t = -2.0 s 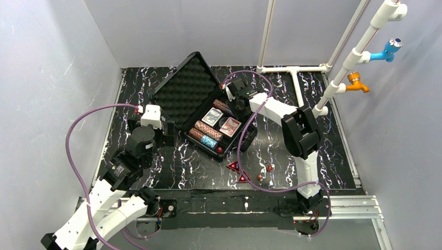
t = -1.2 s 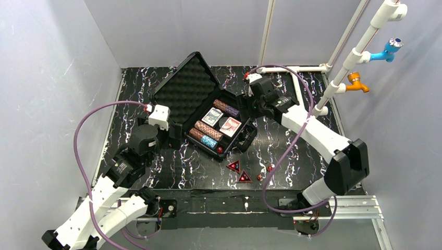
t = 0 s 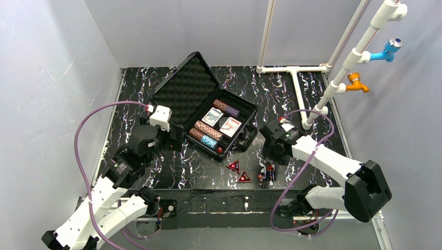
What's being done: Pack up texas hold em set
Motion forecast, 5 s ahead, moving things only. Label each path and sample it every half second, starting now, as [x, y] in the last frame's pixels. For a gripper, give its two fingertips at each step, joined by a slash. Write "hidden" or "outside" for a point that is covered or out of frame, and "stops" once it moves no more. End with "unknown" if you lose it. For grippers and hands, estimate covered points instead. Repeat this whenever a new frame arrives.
robot's right gripper: [265, 158]/[279, 163] [266, 165]/[275, 167] [267, 166]/[272, 168] [267, 165]/[271, 166] [260, 142]/[264, 143] [249, 121]/[254, 121] [241, 112]/[245, 111] stops

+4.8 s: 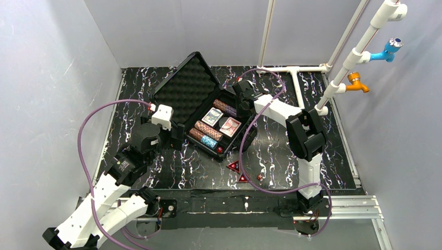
robot's right gripper: [239, 114]/[243, 114] [238, 115]/[245, 115] [237, 113]/[246, 113] [234, 105]/[253, 105] [245, 109]/[265, 109] [252, 128]/[272, 128] [245, 156]/[263, 150] [248, 170]/[264, 164] [250, 178]/[265, 174] [254, 177]/[265, 174] [255, 177]/[263, 175]

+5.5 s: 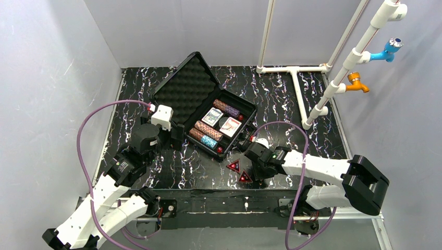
robot's right gripper: [257, 177]/[262, 176] [258, 177]/[262, 176] [253, 168]/[257, 167] [243, 148]/[248, 147] [239, 127]/[244, 126] [242, 117]/[246, 116] [241, 117]/[246, 117] [240, 118]/[245, 117] [241, 117]/[245, 117] [241, 117]/[246, 116] [238, 115]/[247, 114]

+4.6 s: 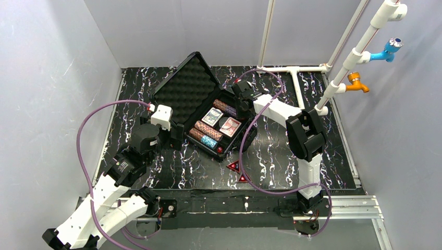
robot's right gripper: [240, 117]/[246, 116] [238, 115]/[247, 114] [239, 110]/[251, 109] [243, 118]/[262, 116] [243, 128]/[262, 125] [237, 152]/[255, 145] [234, 177]/[251, 167] [234, 183]/[251, 173] [234, 184]/[250, 174] stops

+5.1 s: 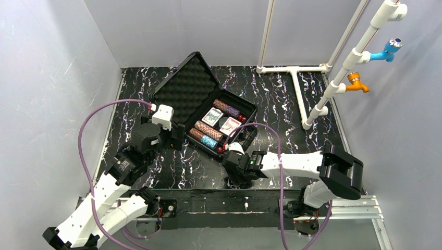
robot's right gripper: [236, 182]/[248, 175] [235, 178]/[247, 171] [232, 171]/[245, 163] [226, 157]/[239, 149] [230, 137]/[243, 130] [227, 119]/[240, 113] [226, 111]/[239, 106] [220, 113]/[232, 107] [221, 120]/[232, 114] [222, 123]/[233, 117] [222, 124]/[234, 118]

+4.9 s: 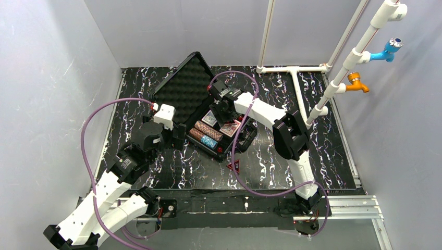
robot's left gripper: [161, 124]/[182, 132] [161, 124]/[182, 132] [161, 124]/[182, 132] [161, 125]/[182, 132] [165, 127]/[186, 135] [185, 140]/[204, 147] [206, 149]/[225, 155] [218, 158]/[237, 163] [222, 163]/[240, 167] [223, 165]/[240, 168] [227, 166]/[242, 169]
robot's right gripper: [222, 124]/[234, 118] [222, 125]/[234, 118] [221, 124]/[234, 118] [221, 124]/[237, 115] [229, 110]/[247, 103] [248, 101]/[269, 99] [251, 99]/[272, 98] stops

